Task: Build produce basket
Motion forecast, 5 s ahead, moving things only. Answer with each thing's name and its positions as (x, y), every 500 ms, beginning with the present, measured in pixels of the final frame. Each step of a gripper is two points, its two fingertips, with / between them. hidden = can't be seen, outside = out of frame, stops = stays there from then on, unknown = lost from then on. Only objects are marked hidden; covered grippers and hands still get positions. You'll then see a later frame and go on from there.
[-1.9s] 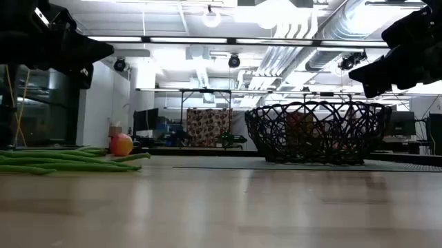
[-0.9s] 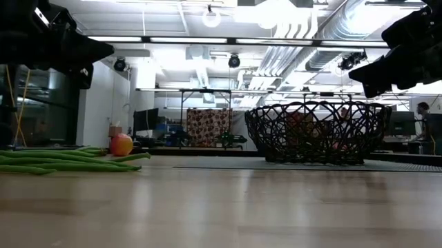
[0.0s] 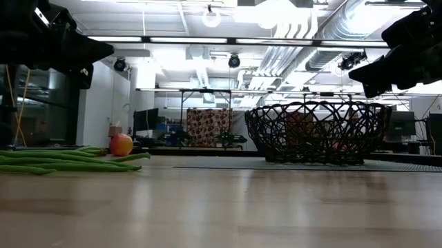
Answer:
robot's left gripper: (113, 51)/(113, 51) (113, 51)/(113, 51) (113, 51)/(113, 51) (113, 51)/(113, 51) (113, 51)/(113, 51) (113, 51)/(113, 51) (113, 51)/(113, 51) (114, 46)/(114, 46) outside outside outside
robot's right gripper: (348, 77)/(348, 77) (349, 77)/(348, 77) (348, 77)/(348, 77) (348, 76)/(348, 76) (345, 48)/(345, 48) outside (309, 11)/(309, 23) (305, 4)/(305, 19) outside/(302, 5) outside outside

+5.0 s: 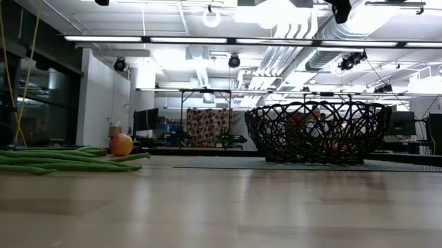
red tomato cluster: hidden hidden hidden hidden hidden hidden hidden hidden hidden (277, 12) (260, 15)
robot's right gripper: outside outside/(407, 6) outside outside outside outside outside outside outside (262, 4)/(262, 4) outside

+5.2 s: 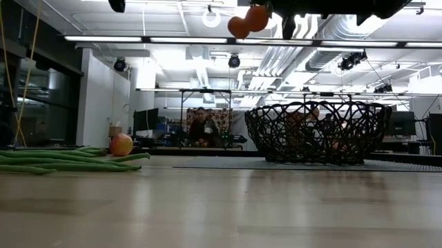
red tomato cluster: (253, 17) (256, 30) (323, 108) (323, 137) (319, 143) stops
robot's right gripper: outside (254, 14)/(254, 14) (308, 94)/(308, 94) (314, 128)/(314, 128) (308, 135)/(308, 135) (305, 136)/(316, 136) (295, 90)/(308, 94) (294, 26)/(303, 38) (259, 7)/(265, 23) outside/(262, 5) outside/(262, 0)

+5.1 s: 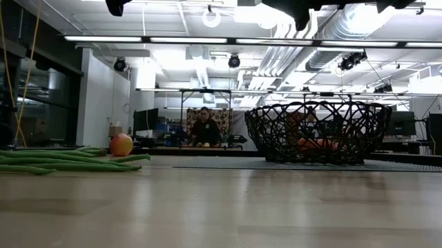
bunch of long green beans: (66, 161) (66, 161) (66, 161) (66, 161) (66, 161) (66, 161) (66, 161) (66, 161) (66, 161) (66, 157) (65, 147)
robot's left gripper: outside outside outside (125, 58)/(139, 52) (91, 102)/(109, 106) (84, 135)/(105, 138) (89, 143)/(110, 147) (86, 152)/(106, 157) (91, 155)/(99, 156) (93, 145)/(96, 146) (110, 100)/(112, 100)

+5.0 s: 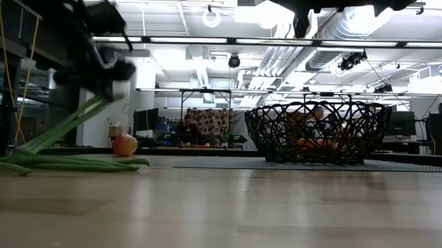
bunch of long green beans: (65, 147) (111, 94) (152, 59) (176, 37) (156, 40) (206, 38) (192, 36) (197, 38) (176, 36) (189, 36) (180, 36)
robot's left gripper: (110, 100)/(112, 100) (138, 11)/(139, 10) outside outside outside outside outside outside outside outside outside

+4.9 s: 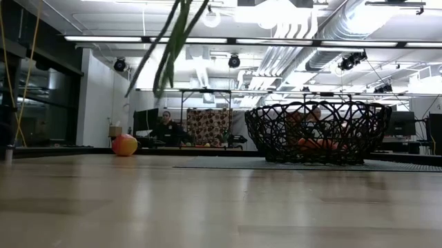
bunch of long green beans: (175, 36) (200, 39) (189, 38) (198, 37) (212, 35) (226, 33) (275, 40) (324, 46) (361, 51) (347, 49) (336, 47)
robot's left gripper: outside outside outside outside outside outside outside outside outside (273, 16)/(274, 15) outside
robot's right gripper: outside outside outside outside outside outside outside outside (304, 21)/(304, 21) (308, 29)/(308, 29) (273, 1)/(273, 1)

